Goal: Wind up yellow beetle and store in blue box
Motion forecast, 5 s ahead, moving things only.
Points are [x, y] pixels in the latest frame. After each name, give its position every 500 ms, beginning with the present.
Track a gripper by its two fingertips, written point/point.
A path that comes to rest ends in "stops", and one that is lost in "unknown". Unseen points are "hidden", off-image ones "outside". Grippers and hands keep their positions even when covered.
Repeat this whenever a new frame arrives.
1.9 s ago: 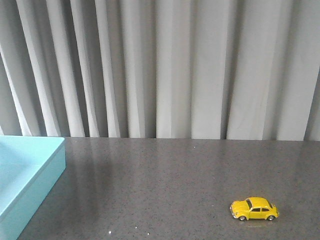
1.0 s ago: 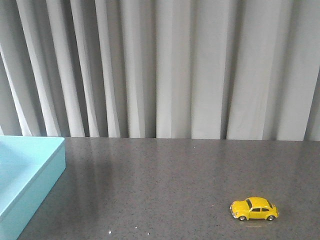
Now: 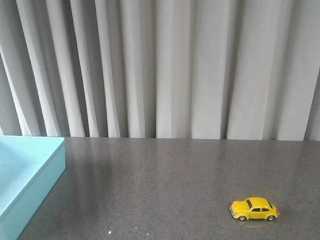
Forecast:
yellow toy beetle car: [254, 209] [254, 209] [254, 209] [254, 209] [254, 209] [254, 209] [252, 209] [267, 209] [275, 209] [265, 210] [256, 212]
robot's left gripper: outside outside outside outside/[1, 229] outside/[3, 230] [1, 228]/[31, 239] [1, 228]/[31, 239] [1, 228]/[31, 239] outside outside outside
robot's right gripper: outside outside outside outside [299, 203]/outside [260, 190]/[285, 191] [250, 203]/[273, 205] [254, 205]/[277, 209] [297, 205]/outside [310, 207]/outside [308, 151]/outside

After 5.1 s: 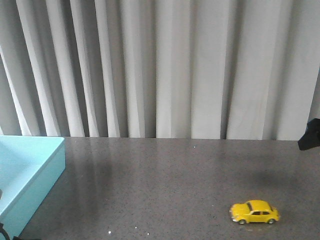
yellow toy beetle car: [254, 212] [169, 215] [83, 217] [64, 218] [64, 218] [63, 219] [60, 215] [47, 183] [6, 161] [2, 188] [3, 196]
robot's left gripper: outside outside [11, 214]/[36, 232] [56, 206]/[66, 228] [69, 206]/[75, 226] [66, 212]/[69, 232] [66, 216]/[69, 229] [58, 167]/[65, 179] outside/[5, 160] outside/[10, 190] outside/[13, 190]
robot's right gripper: [305, 144]/outside [265, 187]/[293, 184] outside outside outside outside outside outside outside outside outside

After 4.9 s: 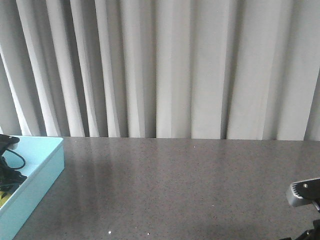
robot's left gripper: outside/[13, 193] outside/[1, 150] outside outside outside outside outside outside outside stops

